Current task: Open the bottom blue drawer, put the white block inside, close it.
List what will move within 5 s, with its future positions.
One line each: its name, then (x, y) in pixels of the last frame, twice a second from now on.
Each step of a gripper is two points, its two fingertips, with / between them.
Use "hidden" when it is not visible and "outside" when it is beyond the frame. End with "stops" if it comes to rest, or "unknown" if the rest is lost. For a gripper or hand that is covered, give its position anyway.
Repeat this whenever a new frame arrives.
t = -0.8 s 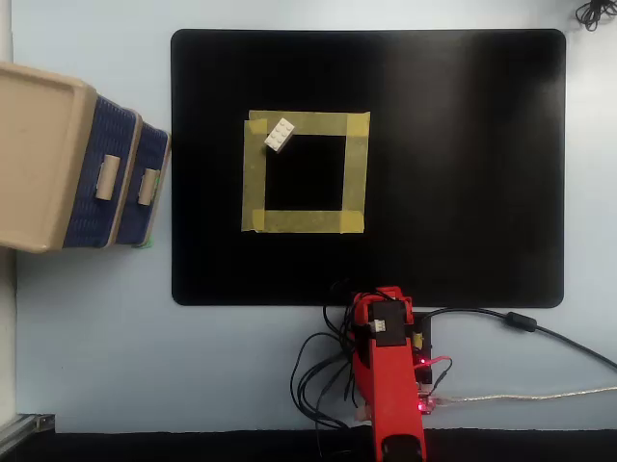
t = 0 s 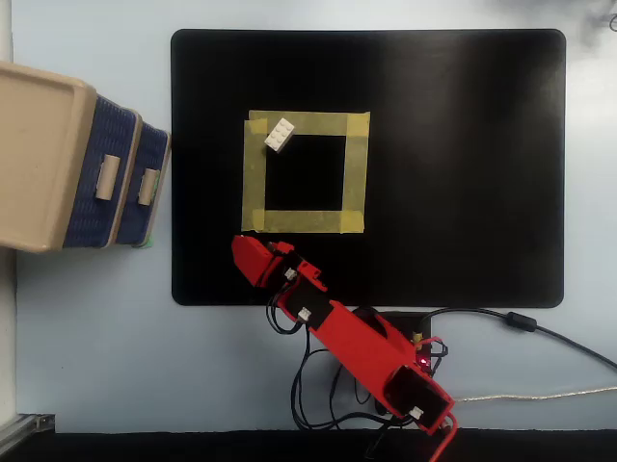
white block: (280, 135) (280, 135) (280, 135) (280, 135) (280, 135) hidden hidden hidden hidden (284, 131) (189, 183)
blue drawer with beige handle: (100, 175) (100, 175) (100, 175) (122, 181) (142, 187) (157, 191) (172, 195) stops
red robot gripper: (235, 237)/(243, 241) (183, 185)/(193, 191) (148, 188)/(158, 193) (166, 192)/(175, 196) (188, 188)/(196, 193) (226, 151)/(237, 163) (263, 114)/(277, 132) (271, 111)/(286, 140) (274, 122)/(286, 141) (273, 121)/(285, 136) (172, 173)/(192, 187)

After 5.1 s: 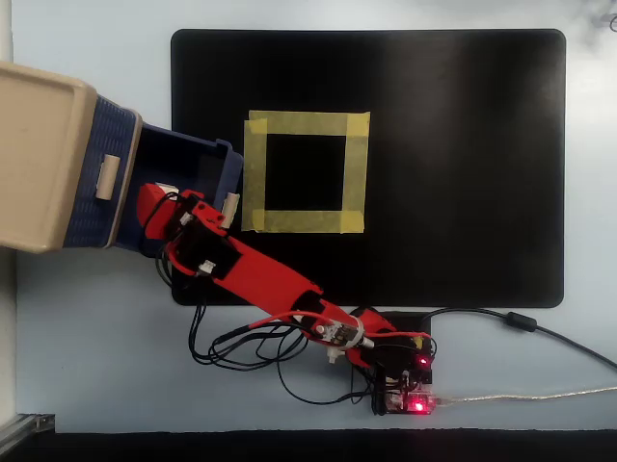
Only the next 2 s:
blue drawer with beige handle: (175, 196) (175, 196) (128, 183) (100, 175) (100, 175)
red robot gripper: (147, 187)/(169, 200) (183, 202)/(198, 212) (161, 170)/(172, 179) (211, 154)/(218, 162) (304, 159)/(309, 167)

